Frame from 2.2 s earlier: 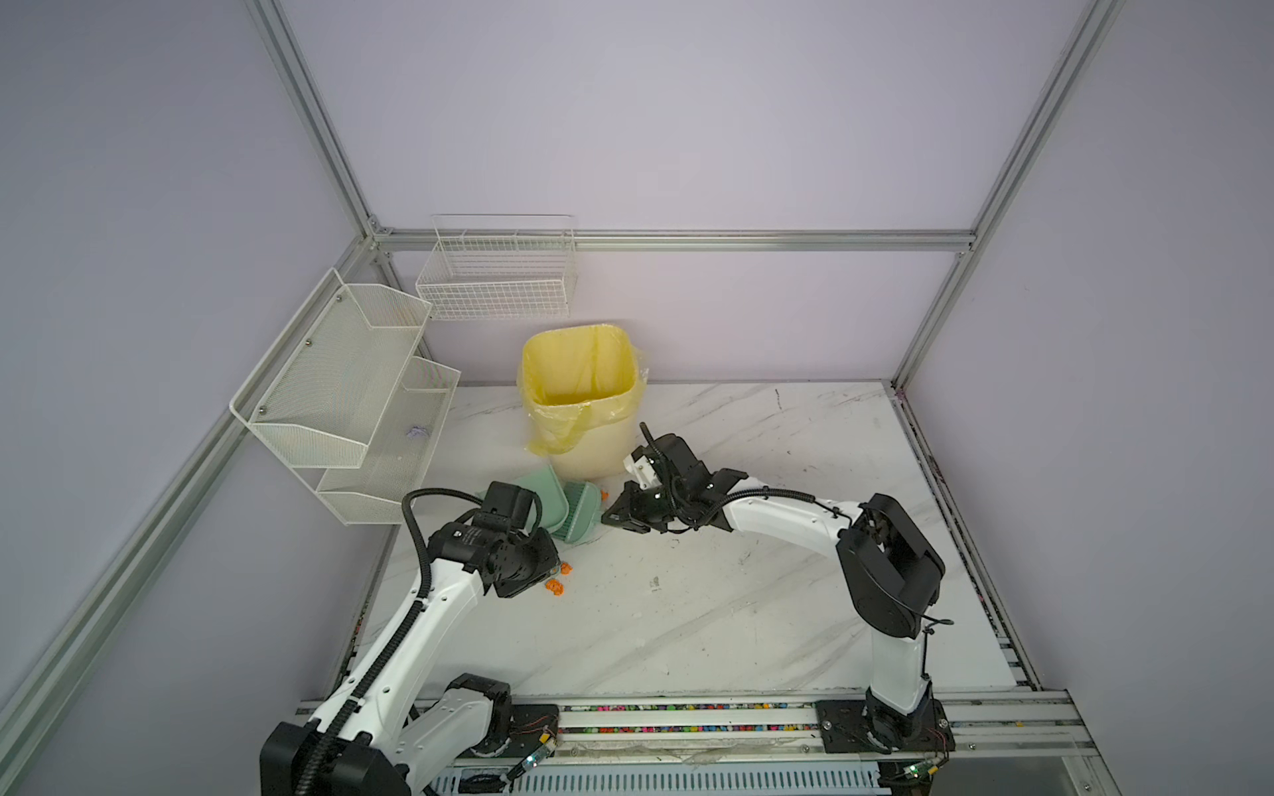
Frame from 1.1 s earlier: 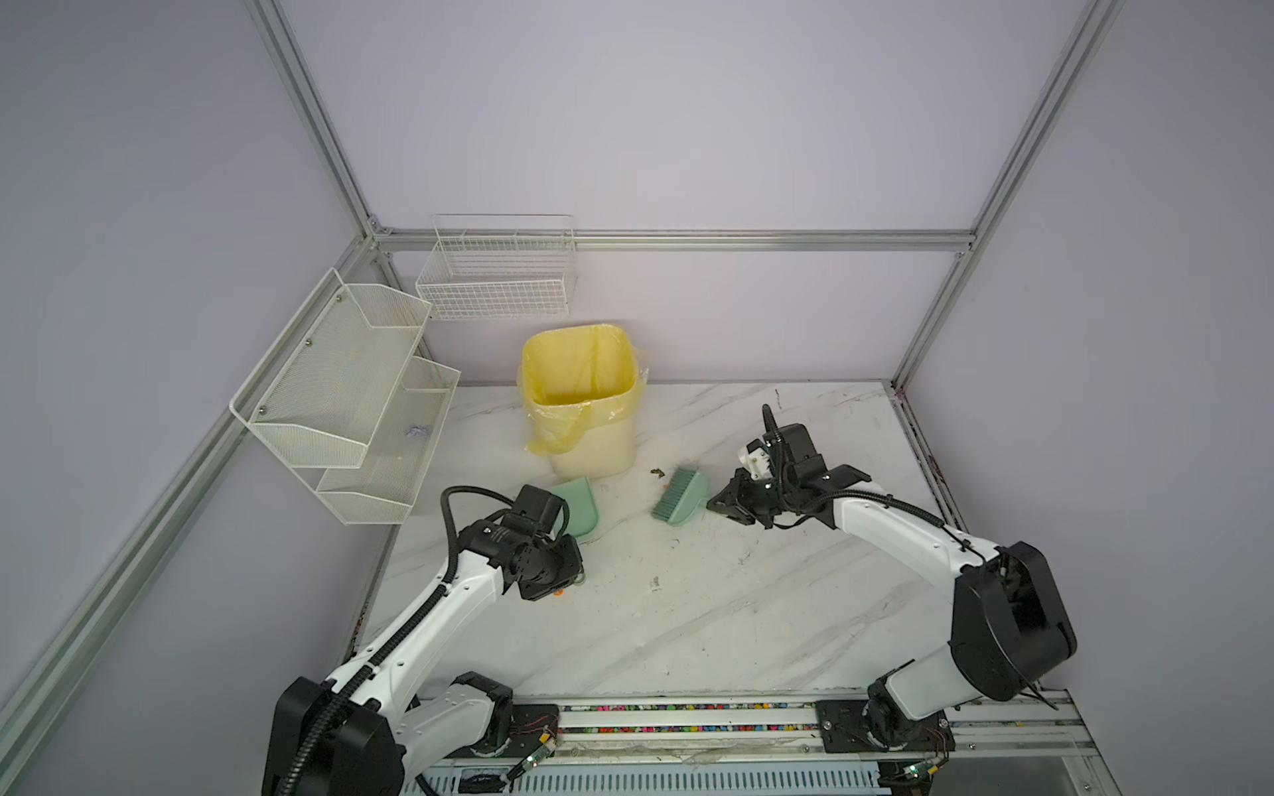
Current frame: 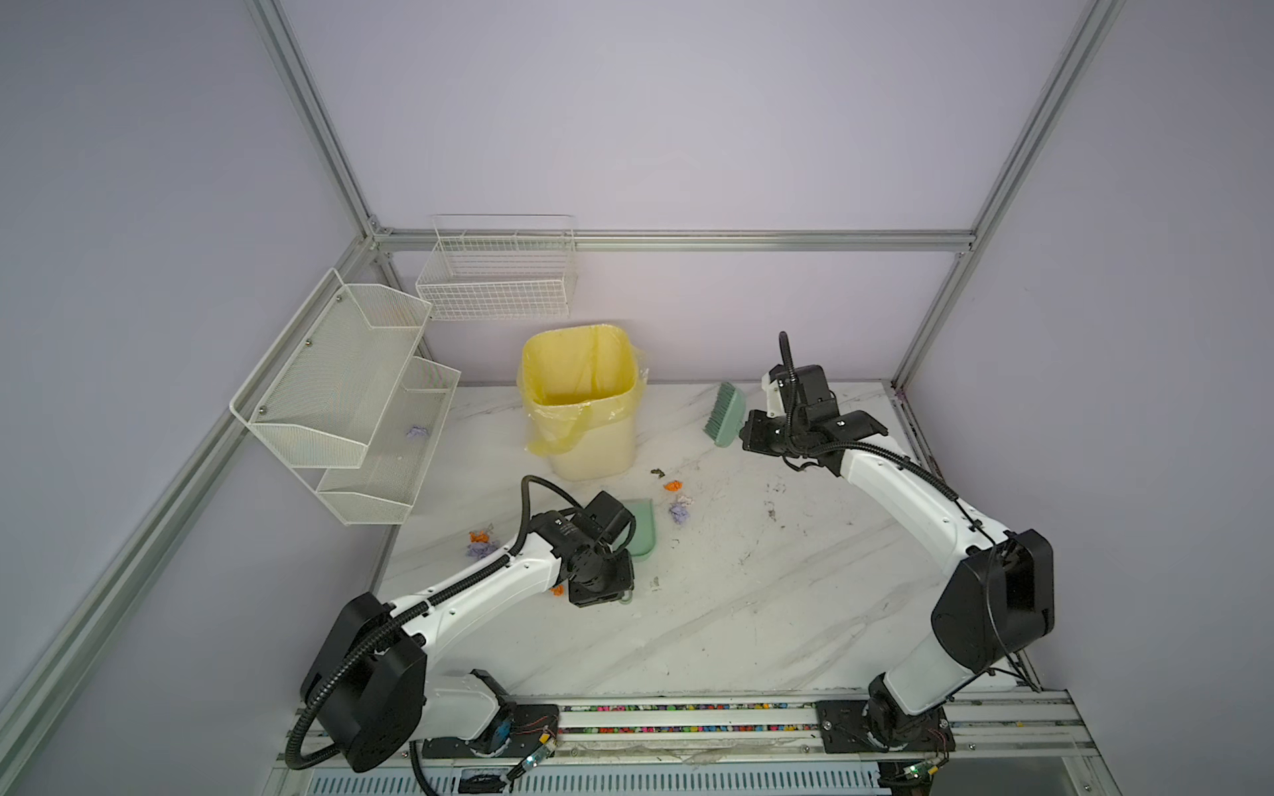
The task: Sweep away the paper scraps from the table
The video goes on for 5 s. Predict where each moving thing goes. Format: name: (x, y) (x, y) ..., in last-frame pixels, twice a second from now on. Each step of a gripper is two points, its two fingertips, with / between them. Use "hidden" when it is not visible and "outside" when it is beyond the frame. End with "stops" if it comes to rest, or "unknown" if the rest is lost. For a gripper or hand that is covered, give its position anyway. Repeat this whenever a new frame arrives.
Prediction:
green dustpan: (627, 533) (641, 543) (656, 552) (668, 560) (673, 561) (677, 556) (674, 551) (670, 548) (667, 543) stops
green hand brush: (729, 416) (720, 416) (703, 422) (689, 434) (692, 446) (688, 469) (678, 490) (683, 512) (681, 496) (675, 474) (665, 478)
robot's left gripper: (621, 593)/(622, 593) (631, 595)/(632, 594) (636, 609)/(637, 609) (651, 611)/(652, 611) (657, 609)/(658, 609) (659, 607)/(660, 607) (656, 602)/(657, 602) (653, 597)/(654, 597) stops
robot's right gripper: (742, 434)/(745, 434) (734, 437)/(736, 437) (710, 446)/(712, 446) (709, 454)/(711, 453) (713, 460)/(715, 459) (699, 477)/(701, 475) (697, 497)/(698, 495) (691, 519)/(692, 517) (690, 524)/(692, 523) (698, 482)/(700, 480) (677, 480)/(679, 479)

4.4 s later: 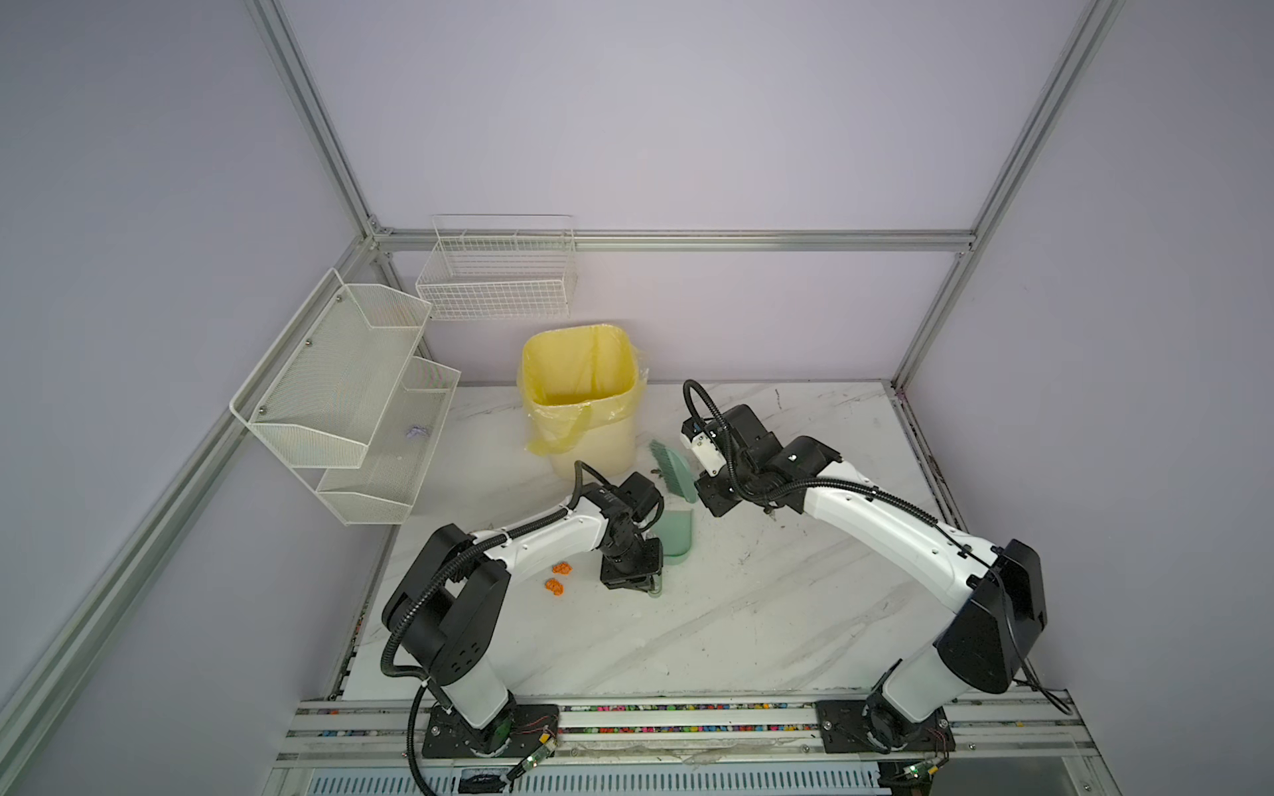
green dustpan: (665, 539) (662, 541) (659, 543) (656, 543) (652, 540) (649, 539) (657, 525) (672, 494) (683, 456) (693, 416) (662, 387)
green hand brush: (677, 474) (667, 477) (658, 481) (663, 508) (672, 487) (703, 468) (725, 462) (738, 446) stops
orange paper scrap: hidden hidden (649, 515) hidden hidden hidden hidden hidden hidden (673, 424) (643, 400)
robot's left gripper: (652, 589)/(653, 589) (648, 596)/(648, 596) (646, 593)/(647, 593) (644, 593)/(645, 593) (640, 593)/(641, 593) (636, 593)/(637, 593) (643, 579)/(644, 579) (657, 548)/(658, 548) (676, 513)/(677, 513) (680, 474)/(680, 474) (676, 440)/(677, 440)
robot's right gripper: (702, 489)/(704, 487) (679, 481)/(681, 479) (676, 492)/(678, 491) (676, 514)/(678, 513) (697, 500)/(699, 499) (730, 485)/(732, 484) (742, 479)/(744, 479) (753, 466)/(755, 466) stops

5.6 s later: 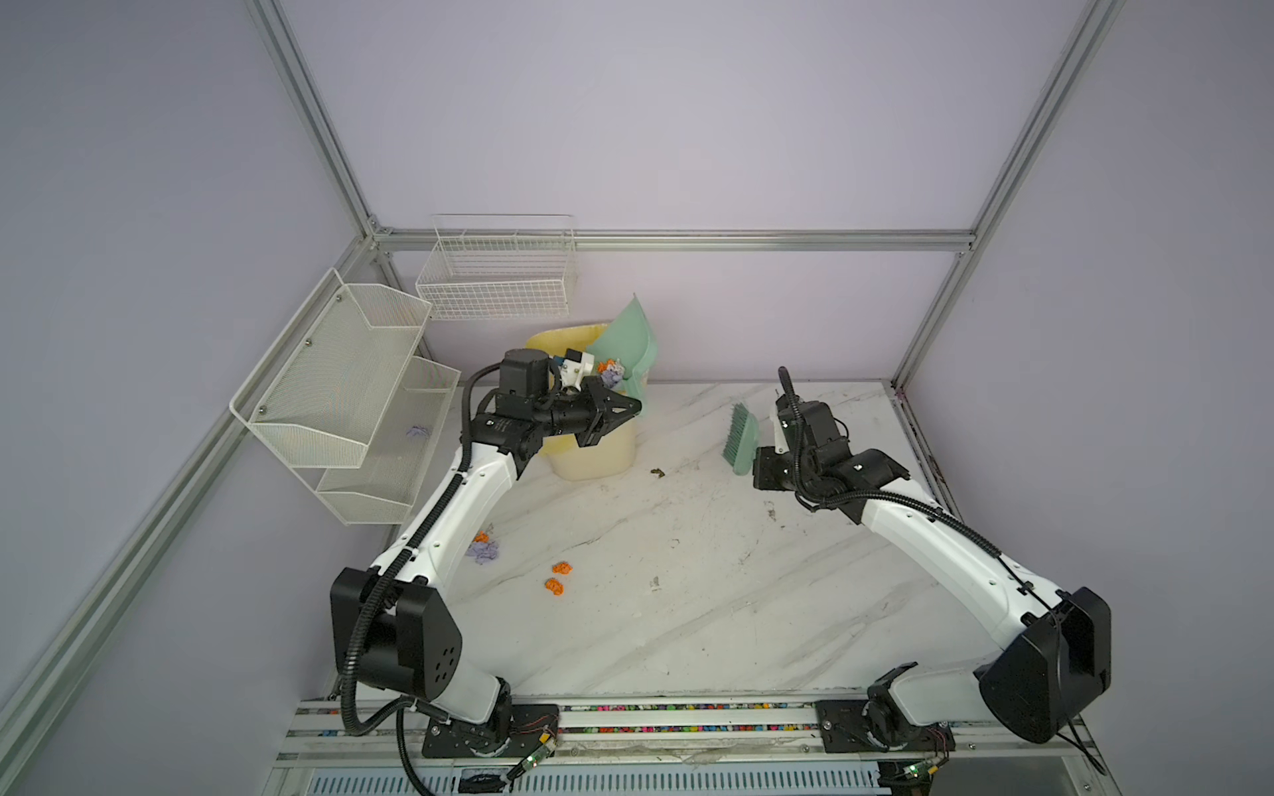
green dustpan: (625, 352) (613, 343) (602, 333) (602, 331) (609, 338) (628, 371) (644, 412) (617, 466) (585, 474) (578, 476) (572, 481)
green hand brush: (742, 442) (740, 438) (739, 434) (739, 434) (736, 435) (727, 431) (721, 419) (709, 436) (679, 490) (626, 536) (590, 567)
robot's left gripper: (641, 406)/(641, 405) (623, 391)/(622, 391) (616, 383)/(616, 382) (618, 384)/(617, 383) (623, 392)/(623, 391) (638, 426)/(639, 425) (655, 487)/(655, 487) (624, 533)/(624, 532) (599, 541)/(600, 540) (592, 543)/(592, 542) (584, 547)/(585, 546)
robot's right gripper: (758, 464)/(760, 464) (756, 461)/(758, 461) (754, 458)/(756, 458) (754, 458)/(756, 458) (752, 459)/(755, 459) (745, 456)/(748, 456) (742, 443)/(744, 443) (734, 462)/(736, 462) (708, 509)/(710, 509) (656, 547)/(657, 548) (614, 577)/(615, 577)

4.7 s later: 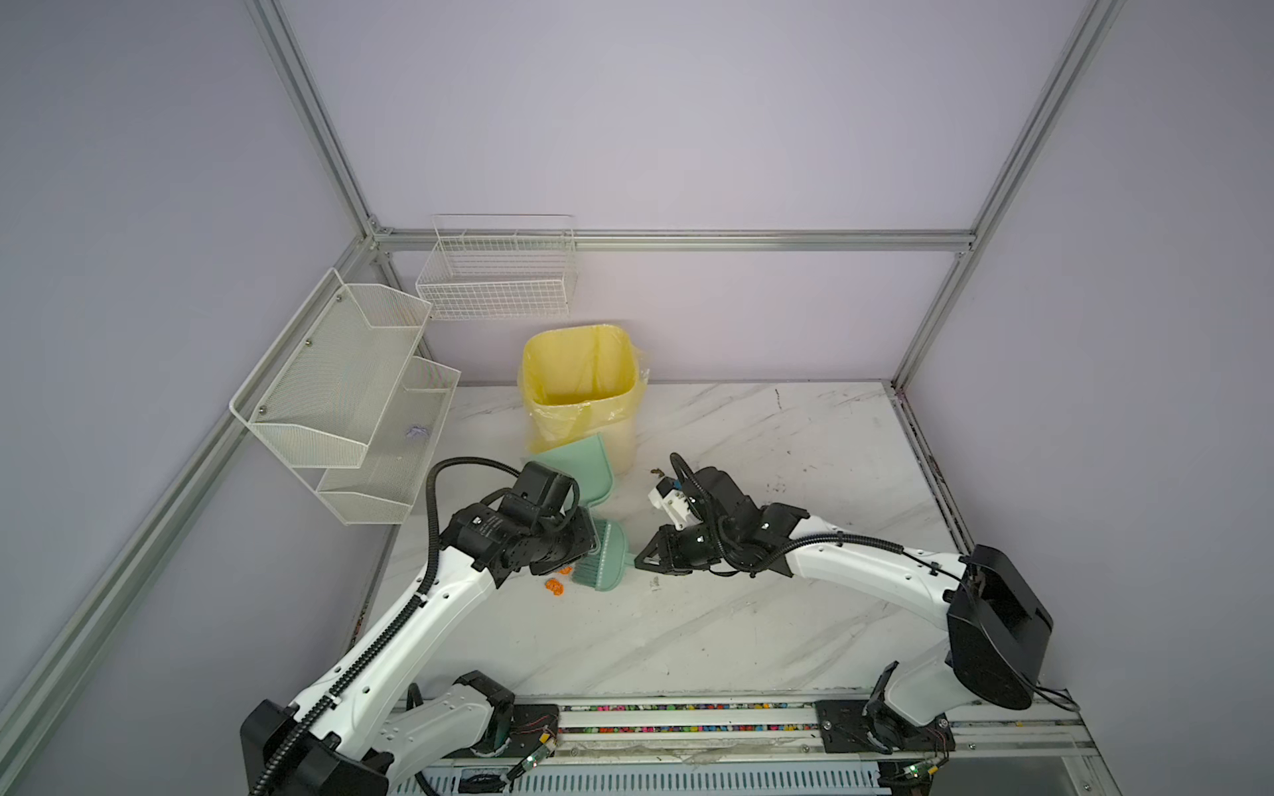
green dustpan: (575, 478) (570, 483) (569, 486) (596, 512) (622, 538) (637, 555) (649, 569) stops
green hand brush: (605, 555) (580, 575) (607, 551) (657, 511) (707, 472) (711, 465) (705, 466) (684, 476) (668, 494) (659, 529) (665, 511)
orange paper scrap: (561, 567) hidden hidden hidden (667, 519) (667, 519) (667, 519) (667, 519) (665, 531) (659, 565) hidden
orange paper scrap: (553, 587) hidden hidden hidden (657, 531) (657, 531) (657, 531) (658, 533) (657, 543) (653, 573) hidden
robot's left gripper: (588, 543)/(588, 543) (581, 549)/(582, 549) (583, 551)/(584, 551) (618, 575)/(619, 575) (618, 605)/(619, 605) (623, 629)/(624, 629) (638, 631)/(639, 631) stops
robot's right gripper: (637, 565)/(639, 565) (597, 584)/(598, 584) (646, 555)/(647, 556) (702, 541)/(704, 542) (736, 486)/(739, 486) (730, 483)/(732, 482) (721, 480)/(723, 479) (701, 492)/(704, 491) (685, 502)/(687, 501) (685, 542)/(687, 541) (691, 533)/(693, 533)

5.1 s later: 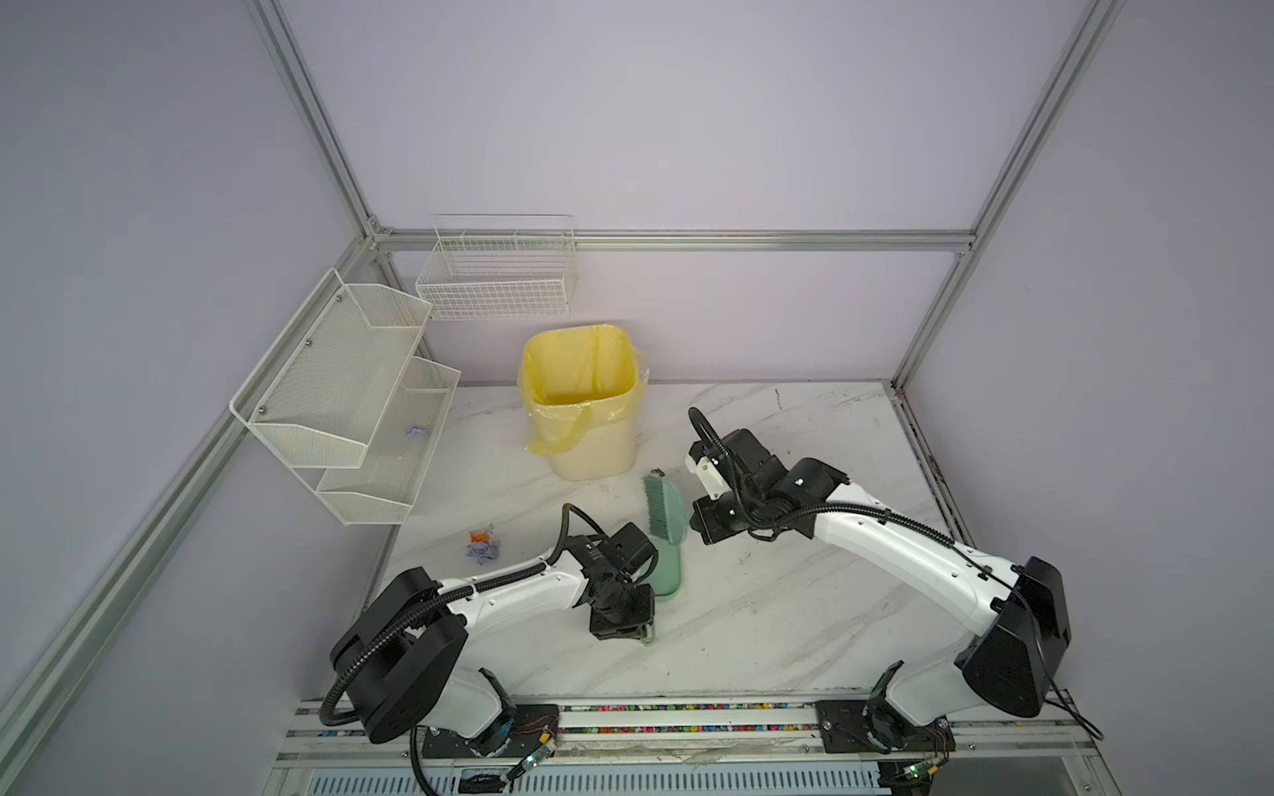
green dustpan: (653, 573) (649, 563) (672, 528) (684, 505) (696, 480) (711, 436) (667, 399) (624, 362) (581, 324) stops
green hand brush: (667, 507) (701, 462) (725, 442) (742, 434) (759, 428) (762, 428) (761, 428) (760, 428) (758, 428) (744, 425) (729, 422)
orange paper scrap: hidden hidden hidden hidden hidden (707, 460) (664, 421) (622, 383) (579, 344) hidden hidden
orange paper scrap: hidden hidden hidden hidden (693, 500) (699, 458) (660, 425) (620, 391) (581, 358) hidden hidden
robot's left gripper: (643, 635)/(644, 634) (642, 624)/(643, 624) (658, 592)/(659, 592) (674, 566)/(675, 566) (685, 545)/(686, 545) (703, 500)/(704, 500) (663, 436)/(663, 435) (619, 390)/(619, 390) (608, 372)/(608, 371) (613, 389)/(613, 388) (615, 390)/(615, 389)
robot's right gripper: (694, 524)/(696, 523) (721, 478)/(724, 478) (739, 462)/(741, 462) (760, 454)/(762, 454) (776, 452)/(778, 452) (777, 453)/(779, 454) (776, 455)/(778, 456) (776, 455)/(778, 455) (775, 455)/(777, 456) (774, 455)/(776, 456) (757, 450)/(759, 451)

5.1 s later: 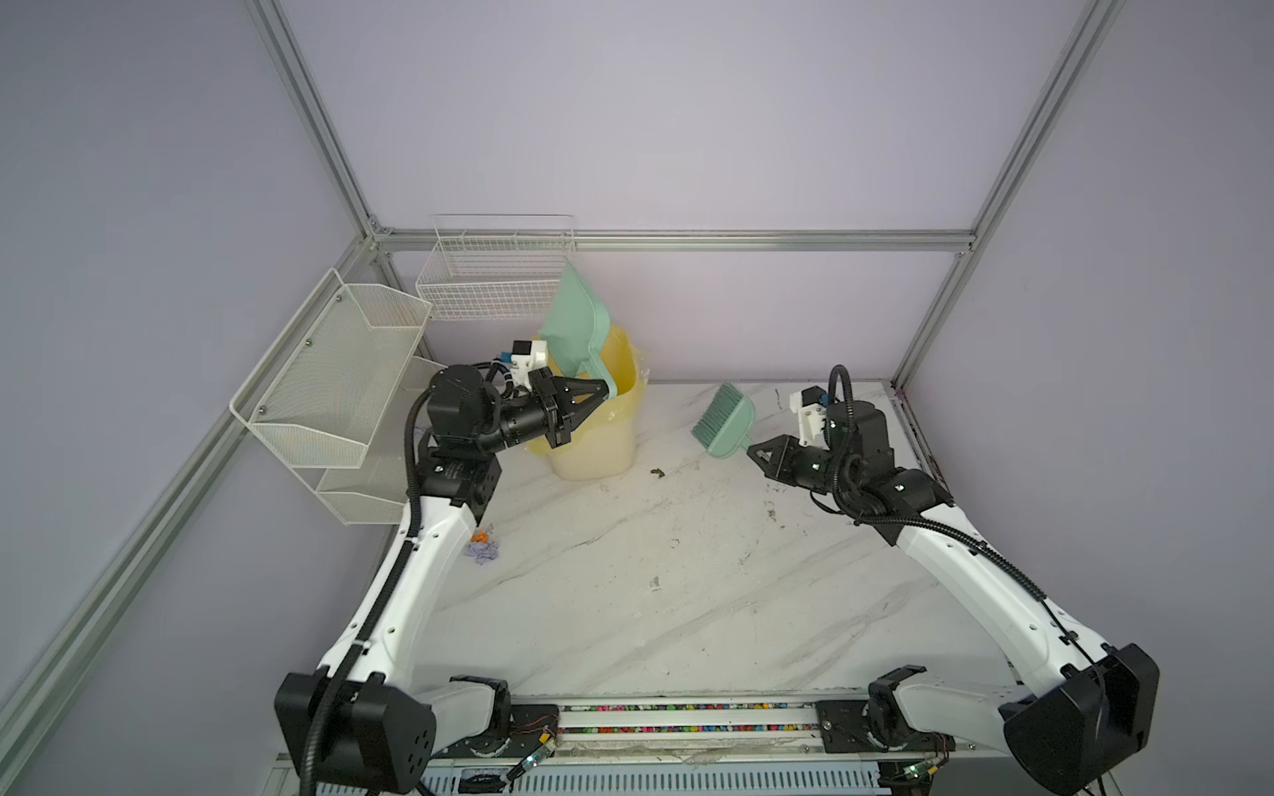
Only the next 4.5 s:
green dustpan: (577, 328) (546, 363) (513, 400) (480, 438) (493, 454) (531, 491) (597, 507) (611, 521) (625, 536) (632, 550)
green hand brush: (727, 422) (644, 467) (555, 515) (466, 563) (494, 559) (592, 531) (659, 515) (691, 482) (722, 449) (715, 444)
orange paper scrap: (480, 535) hidden hidden hidden hidden hidden hidden hidden (675, 501) (675, 501)
robot's left gripper: (610, 388)/(610, 387) (558, 480)/(558, 480) (515, 507)/(515, 507) (514, 510)/(514, 510) (523, 524)/(524, 523) (554, 561)/(555, 560) (603, 568)/(604, 568) (611, 578)/(612, 578) (624, 602)/(624, 602) (629, 615)/(630, 615)
robot's right gripper: (749, 452)/(751, 453) (627, 517)/(629, 517) (542, 547)/(544, 547) (492, 568)/(494, 568) (521, 563)/(523, 563) (624, 547)/(626, 548) (686, 519)/(688, 520) (722, 471)/(724, 471) (742, 455)/(744, 455) (736, 461)/(739, 460)

